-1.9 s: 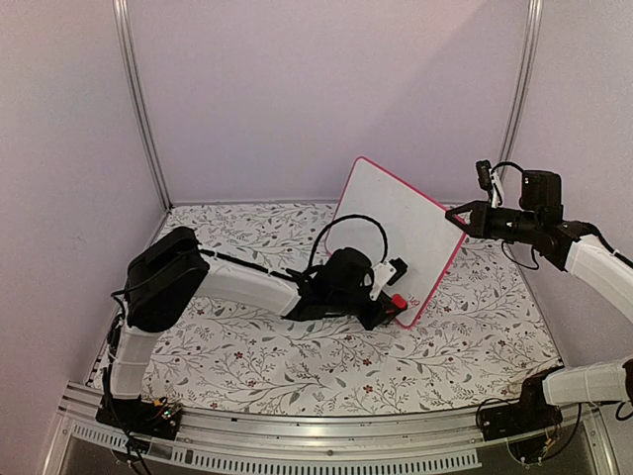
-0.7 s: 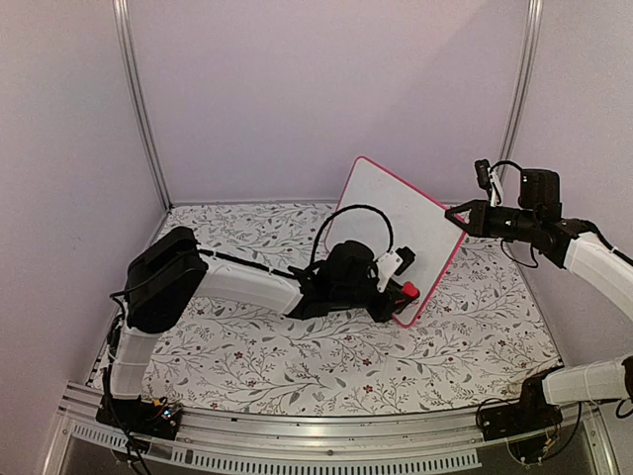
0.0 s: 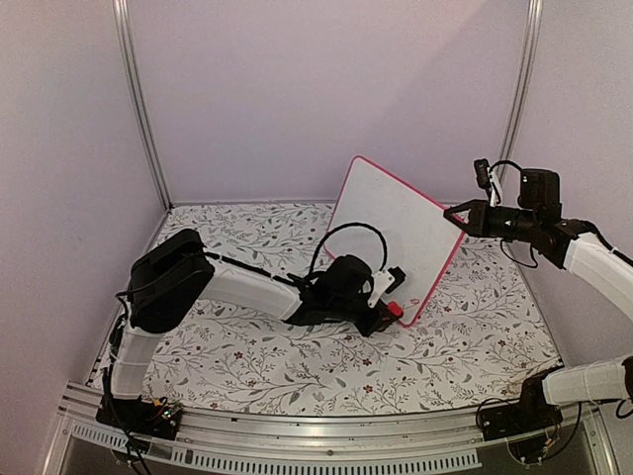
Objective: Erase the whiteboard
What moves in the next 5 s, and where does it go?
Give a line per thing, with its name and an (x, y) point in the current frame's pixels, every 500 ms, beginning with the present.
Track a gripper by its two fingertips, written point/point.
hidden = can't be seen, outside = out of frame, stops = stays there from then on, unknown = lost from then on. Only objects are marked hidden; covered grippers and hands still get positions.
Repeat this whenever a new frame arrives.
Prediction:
red and black eraser: (390, 314) (392, 313) (397, 309) (402, 306) (407, 302) (415, 287) (407, 293) (404, 300) (402, 306) (404, 307) (411, 301)
robot's left gripper: (387, 310)/(392, 316) (390, 309)/(395, 314) (395, 306)/(399, 312) (402, 300)/(406, 306) (405, 297)/(410, 303) (411, 283)/(417, 289) (404, 291)/(410, 297) (390, 312)/(395, 318) (395, 309)/(400, 315) (404, 303)/(409, 309) (409, 297)/(414, 303)

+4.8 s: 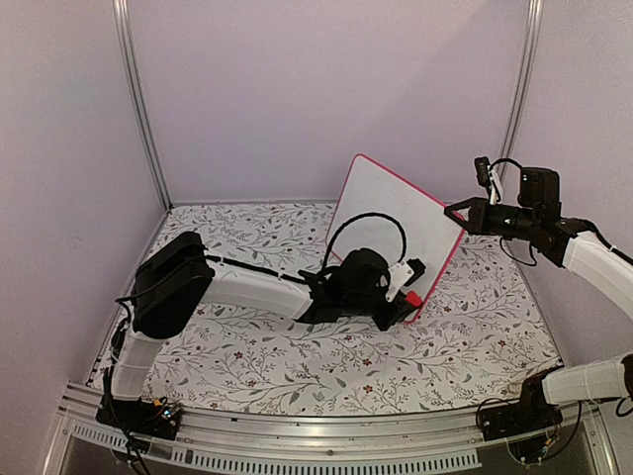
red and black eraser: (409, 303) (414, 298) (355, 286) (295, 274) (250, 267) (239, 273) (233, 277) (239, 276) (243, 274) (243, 268) (246, 258)
robot's left gripper: (407, 299)/(412, 306) (411, 294)/(416, 300) (401, 239)/(408, 245) (303, 256)/(311, 259) (241, 271)/(249, 271) (229, 279)/(237, 278) (227, 283)/(236, 282) (219, 283)/(247, 279) (221, 281)/(250, 271) (233, 282)/(246, 275) (235, 266)/(253, 254)
robot's right gripper: (444, 213)/(445, 213) (445, 213)/(445, 213) (444, 214)/(445, 214) (448, 217)/(449, 217) (439, 236)/(447, 238) (446, 232)/(466, 236) (454, 227)/(480, 233) (455, 227)/(482, 233) (455, 228)/(482, 234) (458, 225)/(484, 230) (461, 214)/(468, 206)

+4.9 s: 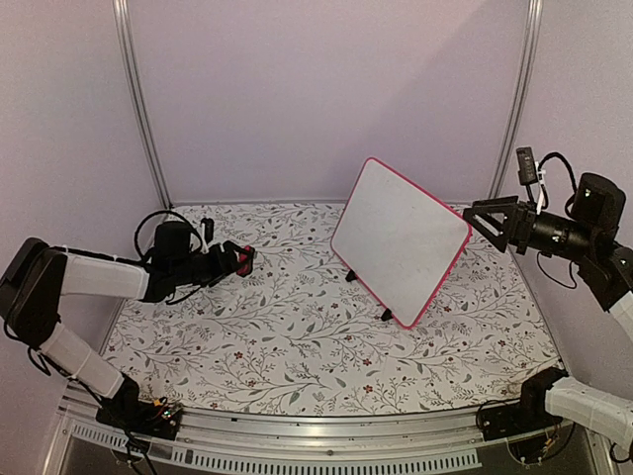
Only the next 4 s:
red and black eraser: (244, 260) (256, 245) (264, 233) (262, 233) (275, 273) (286, 286) stops
robot's left gripper: (234, 267)/(252, 255) (243, 255)/(263, 235) (252, 245)/(269, 222) (251, 249)/(267, 225) (248, 248)/(264, 224) (233, 268)/(258, 247) (210, 259)/(243, 246) (144, 241)/(179, 236) (145, 240)/(183, 243)
robot's right gripper: (463, 213)/(471, 207) (356, 221)/(378, 210) (282, 245)/(311, 226) (255, 245)/(283, 225) (259, 245)/(290, 227) (282, 246)/(314, 227) (406, 182)/(445, 170) (476, 225)/(518, 222) (511, 226)/(551, 233)

